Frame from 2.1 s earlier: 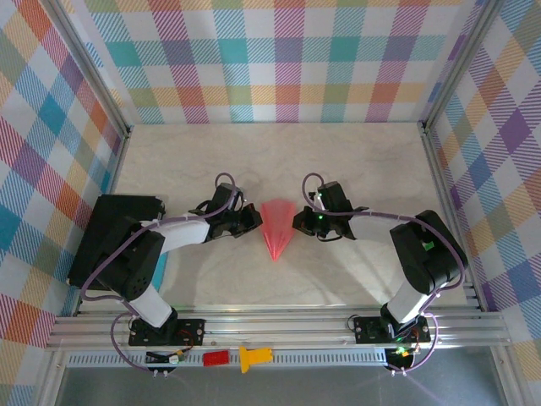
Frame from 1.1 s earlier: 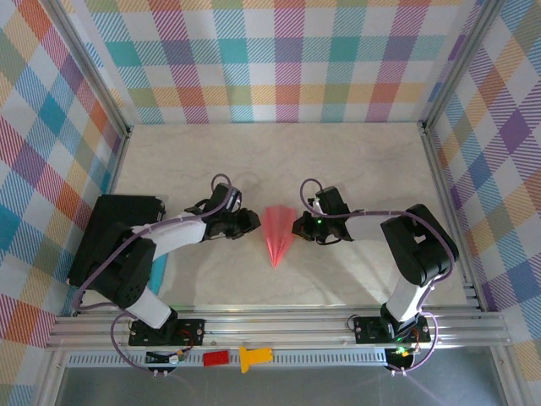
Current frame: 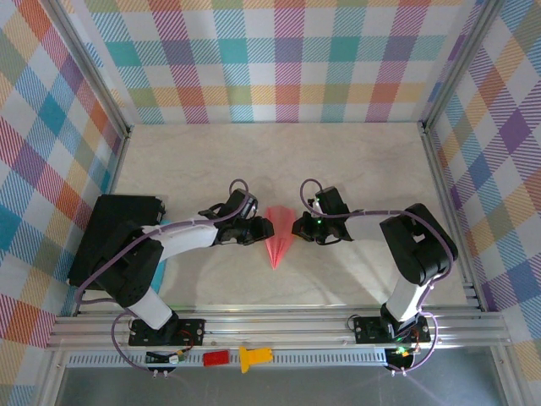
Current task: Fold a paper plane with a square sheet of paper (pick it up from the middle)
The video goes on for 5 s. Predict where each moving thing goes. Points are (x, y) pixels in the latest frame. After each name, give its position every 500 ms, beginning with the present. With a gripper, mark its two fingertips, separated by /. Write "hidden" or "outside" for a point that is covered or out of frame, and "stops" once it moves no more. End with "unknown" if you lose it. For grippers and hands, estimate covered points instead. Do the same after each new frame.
robot's left gripper: (264, 235)/(272, 233) (269, 237)/(277, 235) (266, 241)/(276, 240) (263, 236)/(275, 235) (264, 240)/(276, 239) (262, 239)/(275, 239) (268, 242)/(277, 242) (273, 248)/(284, 249) (275, 247)/(286, 248) (272, 248)/(279, 249) (273, 246)/(279, 247)

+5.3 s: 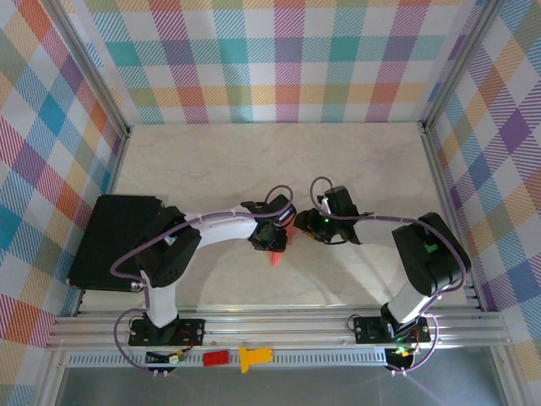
pink folded paper plane: (279, 232) (278, 210) (277, 188) (276, 177) stops
robot's left gripper: (274, 247)/(279, 247) (274, 244)/(276, 244) (278, 198)/(278, 198) (272, 193)/(276, 194) (270, 195)/(277, 196) (267, 193)/(277, 194) (266, 183)/(280, 183) (204, 172)/(236, 167) (159, 214)/(190, 207) (164, 206)/(194, 203) (174, 197)/(202, 196)
robot's right gripper: (294, 224)/(302, 230) (298, 222)/(310, 230) (315, 210)/(336, 222) (320, 212)/(342, 223) (320, 212)/(342, 224) (319, 215)/(341, 226) (321, 211)/(343, 222) (345, 181)/(375, 188) (378, 194)/(408, 203) (365, 198)/(394, 201) (361, 195)/(389, 197)

